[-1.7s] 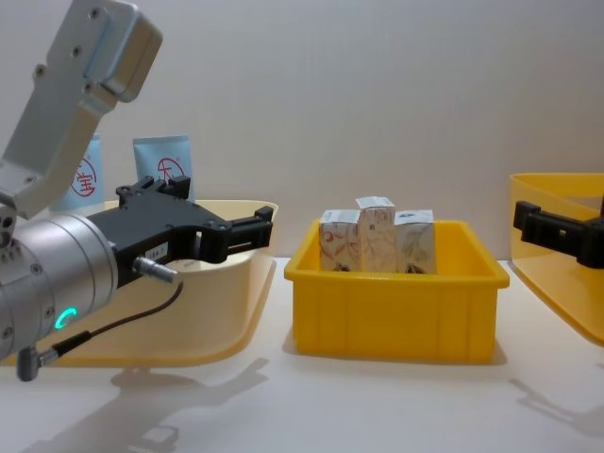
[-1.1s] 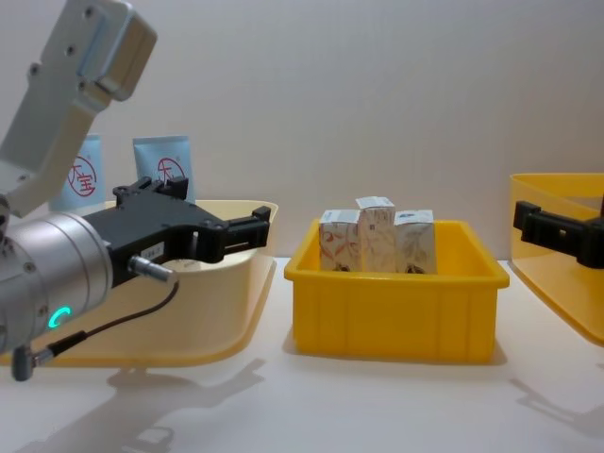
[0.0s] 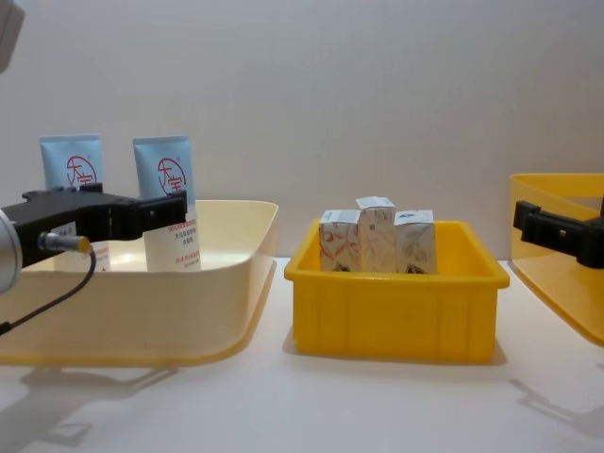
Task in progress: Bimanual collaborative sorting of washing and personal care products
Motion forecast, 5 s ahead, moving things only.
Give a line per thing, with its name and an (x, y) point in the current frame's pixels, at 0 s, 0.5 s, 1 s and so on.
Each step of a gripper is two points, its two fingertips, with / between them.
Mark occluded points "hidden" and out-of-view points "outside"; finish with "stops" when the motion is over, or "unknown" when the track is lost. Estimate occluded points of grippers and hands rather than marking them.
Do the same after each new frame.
blue and white facial cleanser tube: (170, 221) (170, 221) (170, 221) (170, 221) (173, 219) (177, 219) (177, 219) (184, 172) (192, 114) (210, 63) (263, 36)
left gripper: (94, 193)/(180, 207) (109, 199)/(188, 205) (123, 204)/(195, 203) (140, 207)/(209, 204) (149, 208)/(215, 206) (165, 209)/(205, 207) (172, 209)/(201, 208) (179, 158)/(207, 155) (186, 96)/(215, 90) (202, 38)/(232, 31) (250, 0)/(286, 0)

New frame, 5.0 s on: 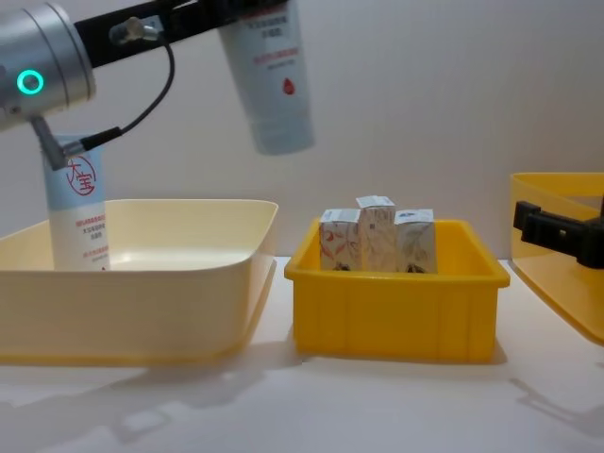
blue and white facial cleanser tube: (263, 36) (367, 58) (432, 85) (457, 97) (464, 102) stops
left gripper: (250, 0)/(286, 0) (353, 24)/(391, 11) (420, 49)/(461, 37) (446, 61)/(490, 51) (454, 65)/(498, 55) (456, 65)/(501, 56) (457, 65)/(502, 56) (457, 65)/(502, 56) (457, 65)/(502, 56) (457, 65)/(502, 56) (456, 69)/(509, 53)
right gripper: (520, 214)/(602, 205) (520, 214)/(602, 205) (514, 210)/(599, 200) (535, 215)/(602, 206) outside outside (602, 179)/(602, 175) (517, 144)/(561, 155) (447, 153)/(501, 151) (414, 169)/(472, 160) (406, 174)/(460, 164)

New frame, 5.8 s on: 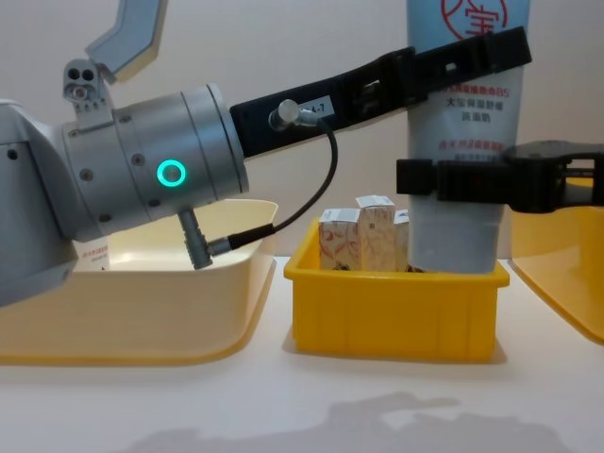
blue and white facial cleanser tube: (464, 109) (502, 109) (539, 109) (589, 112) hidden hidden hidden hidden hidden hidden hidden
right gripper: (402, 176)/(446, 168) (439, 176)/(479, 168) (477, 175)/(512, 169) (539, 177)/(568, 172) outside outside outside outside outside (602, 193)/(602, 189) (602, 190)/(602, 186)

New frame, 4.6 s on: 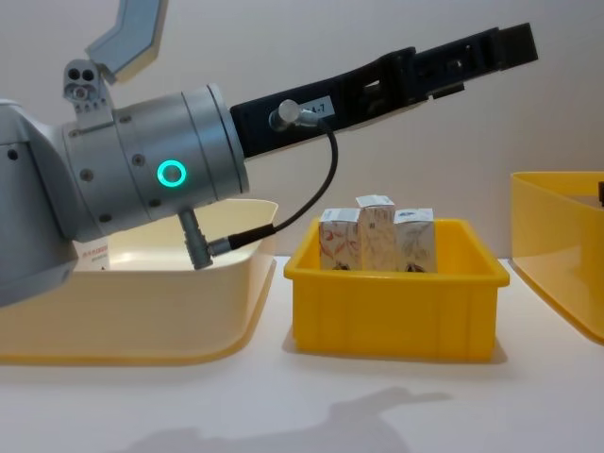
left gripper: (457, 78)/(528, 43) (457, 78)/(528, 43) (457, 78)/(528, 43) (451, 84)/(524, 51) (423, 110)/(501, 90) (369, 147)/(448, 143) (308, 180)/(387, 194) (246, 191)/(326, 216) (195, 188)/(278, 222) (183, 186)/(267, 222) (183, 186)/(267, 222)
right gripper: (602, 193)/(602, 189) (602, 189)/(602, 186) outside outside (578, 153)/(602, 148) (549, 184)/(602, 176) (520, 214)/(602, 205) (520, 214)/(602, 205) (515, 213)/(601, 202) (495, 203)/(580, 190) (467, 205)/(548, 192)

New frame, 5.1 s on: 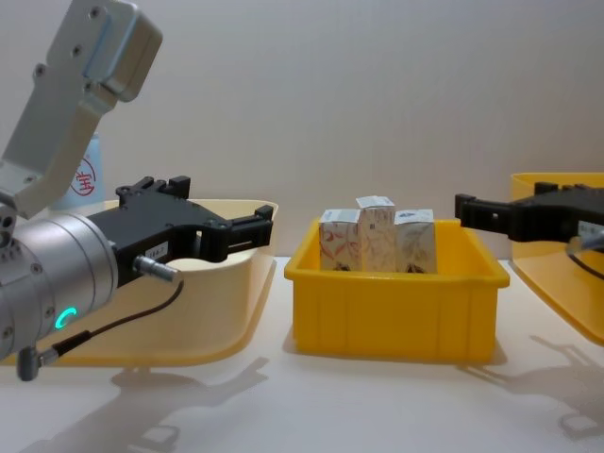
white patterned carton: (415, 260) (415, 260) (415, 260) (415, 260) (415, 260) (422, 261) (428, 261) (432, 262) (433, 264) (433, 246) (436, 207)
right gripper: (461, 207)/(541, 193) (426, 223)/(499, 209) (404, 232)/(474, 218) (396, 236)/(464, 222) (388, 240)/(456, 226) (391, 242)/(457, 228) (394, 244)/(458, 230) (401, 245)/(457, 232) (411, 244)/(452, 235) (414, 227)/(452, 218) (417, 188)/(455, 181)

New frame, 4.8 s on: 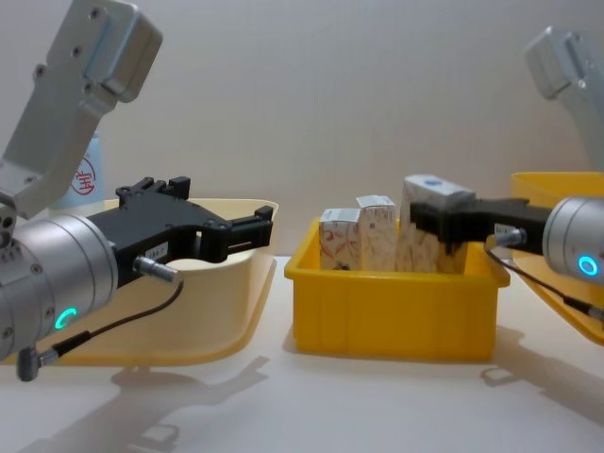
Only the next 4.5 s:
white patterned carton: (433, 233) (450, 157) (503, 80) (552, 49) hidden hidden hidden hidden hidden hidden
right gripper: (415, 214)/(453, 206) (432, 136)/(471, 129) (485, 58)/(524, 51) (531, 28)/(571, 22) outside outside outside (602, 191)/(602, 187) (602, 176)/(602, 171) (597, 138)/(602, 133)

